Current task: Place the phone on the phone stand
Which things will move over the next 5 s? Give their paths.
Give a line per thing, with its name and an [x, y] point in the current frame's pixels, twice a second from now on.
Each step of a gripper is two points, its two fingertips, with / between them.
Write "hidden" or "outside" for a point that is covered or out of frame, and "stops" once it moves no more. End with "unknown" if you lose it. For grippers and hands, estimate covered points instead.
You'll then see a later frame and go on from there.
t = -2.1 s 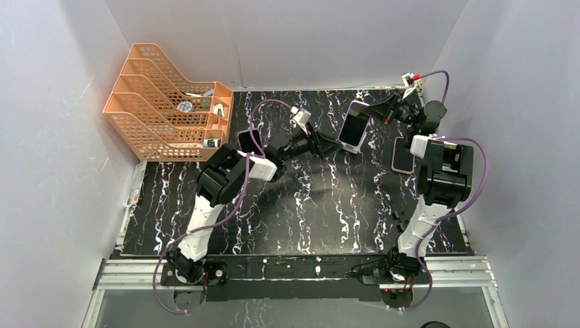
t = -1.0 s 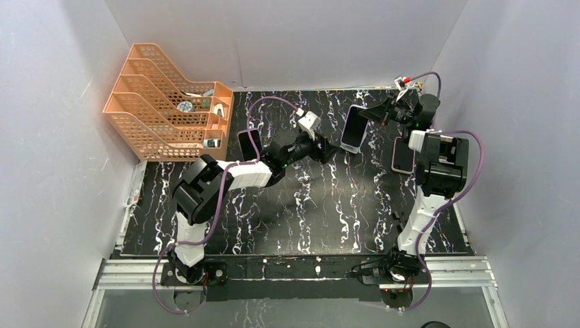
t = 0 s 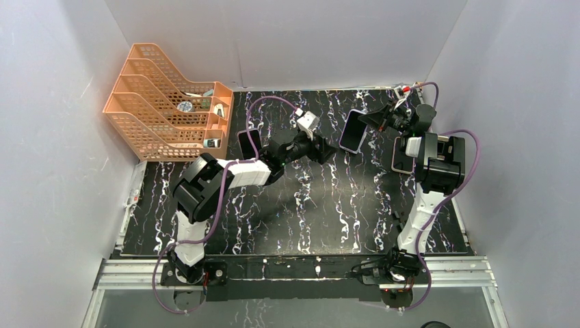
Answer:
robot's right gripper: [359, 116]/[360, 115] [359, 116]/[360, 115] [359, 117]/[361, 115] [362, 114]/[372, 109] [391, 105]/[410, 112] [394, 132]/[415, 141] [394, 138]/[416, 145] [398, 137]/[421, 145] [397, 143]/[419, 150] stops

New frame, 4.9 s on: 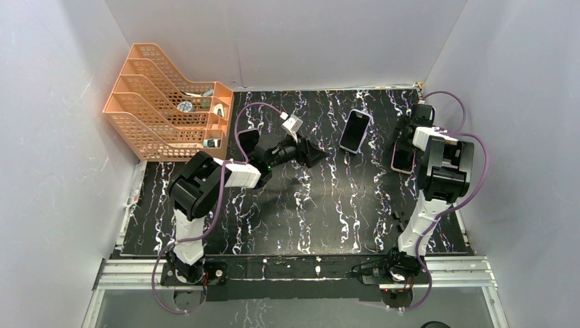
phone with pink case: [403, 155] [400, 158] [394, 158] [387, 156] [380, 154] [370, 156] [352, 161] [343, 165] [340, 166] stops
robot's left gripper: [319, 147]/[328, 154] [320, 148]/[329, 154] [321, 153]/[329, 159] [324, 156]/[332, 161] [332, 169]/[339, 175] [332, 171]/[340, 177] [336, 172]/[344, 180] [338, 173]/[342, 177] [338, 178]/[340, 179] [338, 178]/[339, 179] [333, 179]/[334, 181]
robot's right gripper: [396, 141]/[415, 148] [394, 144]/[413, 151] [388, 136]/[408, 143] [380, 135]/[401, 140] [374, 137]/[395, 142] [363, 140]/[384, 143] [345, 146]/[364, 147] [335, 149]/[354, 149] [332, 150]/[350, 150] [331, 151]/[349, 150] [342, 144]/[366, 148]

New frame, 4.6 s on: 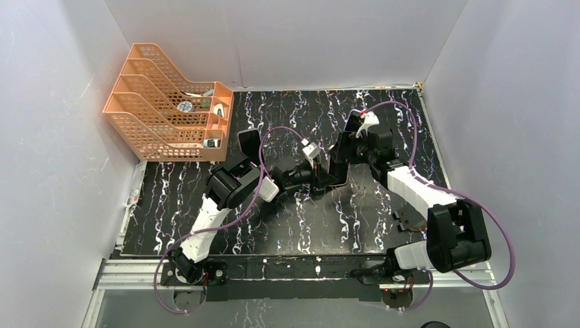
black phone stand with round wooden base: [411, 217] [411, 217] [411, 217] [411, 217] [410, 217] [409, 217] [408, 217] [404, 212] [400, 205] [400, 199] [406, 197]
robot's right gripper: [330, 151]/[350, 150] [355, 144]/[379, 151] [409, 171]/[426, 197] [414, 198]/[425, 225] [403, 205]/[414, 230] [405, 202]/[413, 228] [408, 207]/[415, 230] [406, 204]/[412, 219] [401, 194]/[407, 205] [397, 181]/[409, 204] [401, 178]/[410, 201]

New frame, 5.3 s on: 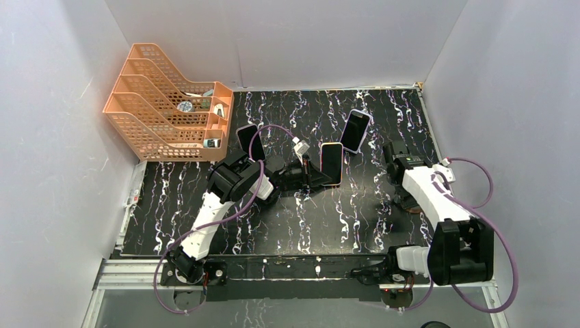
phone with lavender case: [354, 130] [354, 130] [354, 130] [354, 130] [354, 130] [354, 130] [354, 130] [354, 130] [354, 130] [338, 126] [331, 125]
phone with pink case: [331, 164] [331, 164] [331, 164] [331, 163] [331, 163] [331, 163] [331, 163] [331, 163] [331, 163] [319, 162] [314, 158]
black phone stand with round wooden base: [409, 198] [410, 198] [411, 198] [411, 198] [411, 198] [410, 199] [407, 200] [404, 198] [399, 174] [368, 138] [356, 126]
robot's left gripper: [330, 177]/[331, 178] [330, 178]/[331, 179] [330, 178]/[331, 178] [330, 178]/[330, 178] [330, 177]/[330, 178] [330, 177]/[330, 178] [330, 177]/[330, 178] [330, 177]/[331, 178] [330, 177]/[331, 178] [321, 176]/[321, 176] [316, 174]/[316, 174]
robot's right gripper: [405, 179]/[413, 203] [409, 174]/[413, 198] [420, 181]/[419, 205] [427, 184]/[426, 208] [422, 182]/[421, 206] [421, 184]/[421, 201] [420, 186]/[420, 198] [413, 185]/[413, 188] [409, 166]/[409, 166] [374, 120]/[374, 120] [365, 116]/[365, 116]

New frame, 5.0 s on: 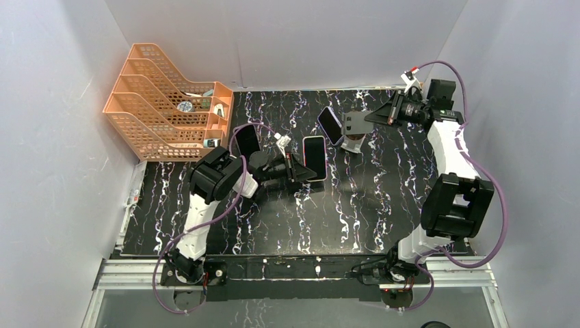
phone with pink case: [314, 159] [301, 146] [279, 125] [267, 124] [271, 130] [272, 131] [278, 135] [284, 139] [290, 141] [293, 144] [294, 151]
black phone stand with round wooden base: [357, 126] [334, 124] [311, 150] [295, 161] stops
robot's left gripper: [316, 173]/[317, 173] [306, 159]/[307, 160] [296, 141]/[296, 142] [276, 139]/[278, 141] [277, 146]/[279, 148] [278, 146]/[279, 148] [283, 151]/[285, 153] [288, 154]/[290, 155] [293, 157]/[295, 159] [296, 158]/[297, 160] [290, 150]/[297, 156]
robot's right gripper: [365, 117]/[365, 117] [339, 116]/[339, 116] [315, 145]/[315, 145] [289, 158]/[289, 158] [287, 167]/[288, 161] [290, 148]/[293, 138] [314, 120]/[320, 109] [313, 126]/[311, 114] [299, 128]/[294, 115] [290, 129]/[287, 123] [288, 130]/[287, 129]

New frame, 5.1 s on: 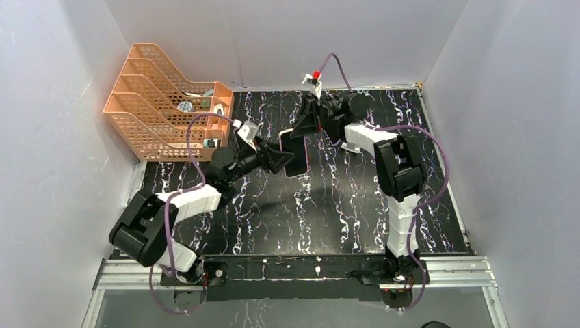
phone with pink case: [294, 152] [288, 137] [291, 138] [292, 144] [293, 149] stops
robot's left gripper: [286, 147]/[294, 154] [269, 138]/[282, 144] [267, 141]/[281, 146] [267, 142]/[281, 147] [266, 142]/[282, 148] [266, 143]/[282, 148] [265, 146]/[282, 151] [266, 147]/[282, 152] stops
robot's right gripper: [288, 134]/[288, 134] [288, 121]/[288, 120] [291, 122]/[291, 121] [292, 127]/[293, 126] [293, 135]/[294, 134] [292, 137]/[296, 133] [309, 98]/[318, 91] [315, 99]/[327, 93] [319, 111]/[330, 105] [320, 116]/[330, 111] [320, 121]/[327, 117]

